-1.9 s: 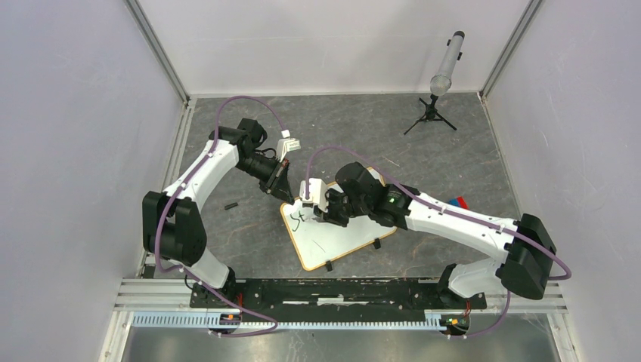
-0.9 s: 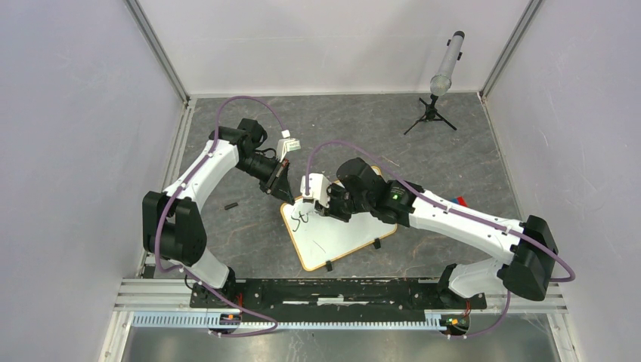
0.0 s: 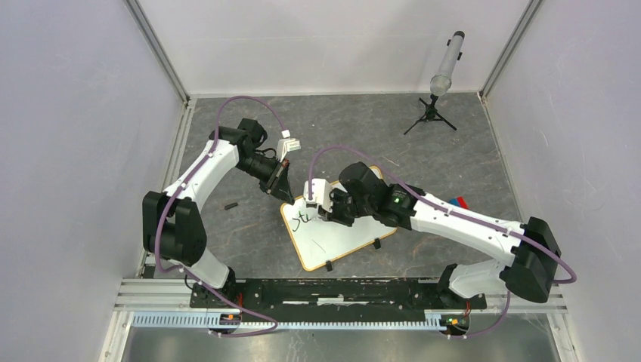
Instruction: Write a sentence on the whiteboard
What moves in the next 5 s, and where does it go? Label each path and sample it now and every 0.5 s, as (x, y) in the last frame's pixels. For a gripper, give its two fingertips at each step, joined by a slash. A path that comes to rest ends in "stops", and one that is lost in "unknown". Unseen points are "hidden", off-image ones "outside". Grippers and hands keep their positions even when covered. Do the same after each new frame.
marker pen: (322, 217) (322, 213) (322, 210) (323, 209) (325, 208) (327, 209) (327, 212) (329, 211) (331, 210) (332, 210) (337, 205)
robot's right gripper: (324, 215)/(324, 214) (325, 211)/(326, 209) (322, 210)/(323, 208) (320, 214)/(320, 212) (324, 208)/(324, 206) (326, 209)/(327, 207) (327, 212)/(327, 210) (328, 207)/(328, 205) (330, 205)/(331, 203) (332, 211)/(332, 209) (335, 203)/(335, 201)

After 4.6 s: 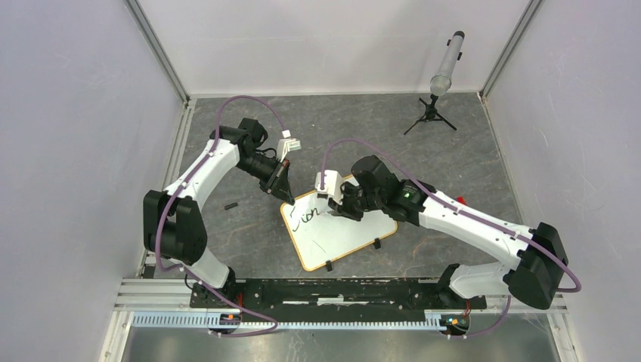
marker pen: (332, 210) (337, 204) (335, 205) (332, 208) (333, 207) (335, 203) (337, 208) (334, 215) (335, 212) (344, 206) (349, 204)
robot's right gripper: (333, 210)/(333, 208) (335, 203)/(335, 201) (334, 203)/(334, 201) (332, 207)/(332, 206) (334, 209)/(335, 207) (335, 199)/(336, 198) (338, 206)/(338, 204) (335, 218)/(335, 216) (328, 212)/(328, 210) (343, 204)/(343, 202) (352, 205)/(352, 203)

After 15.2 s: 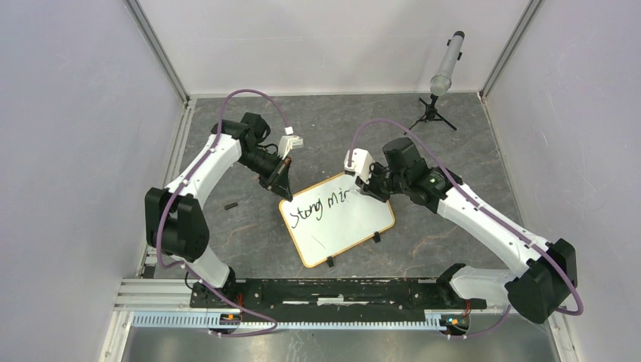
marker pen: (362, 191) (365, 194) (366, 190) (365, 187) (365, 188) (367, 192) (367, 181) (367, 175) (369, 186) (371, 192) (372, 186)
robot's right gripper: (362, 189)/(362, 187) (363, 193)/(363, 191) (366, 189)/(367, 187) (365, 186)/(365, 184) (363, 188)/(364, 187) (366, 191)/(366, 189) (367, 180)/(368, 178) (366, 174)/(367, 172) (367, 185)/(367, 184) (370, 192)/(370, 190) (372, 185)/(372, 183)

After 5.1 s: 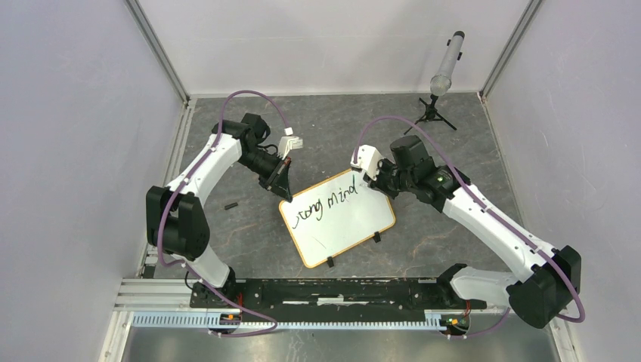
marker pen: (372, 185) (370, 190) (362, 202) (350, 212) (336, 224) (326, 233) (322, 237) (319, 236) (317, 235) (316, 238) (317, 241)
robot's right gripper: (372, 185)/(373, 183) (373, 187)/(373, 185) (363, 201)/(363, 199) (352, 210)/(352, 208) (335, 223)/(335, 221) (328, 236)/(327, 234) stops

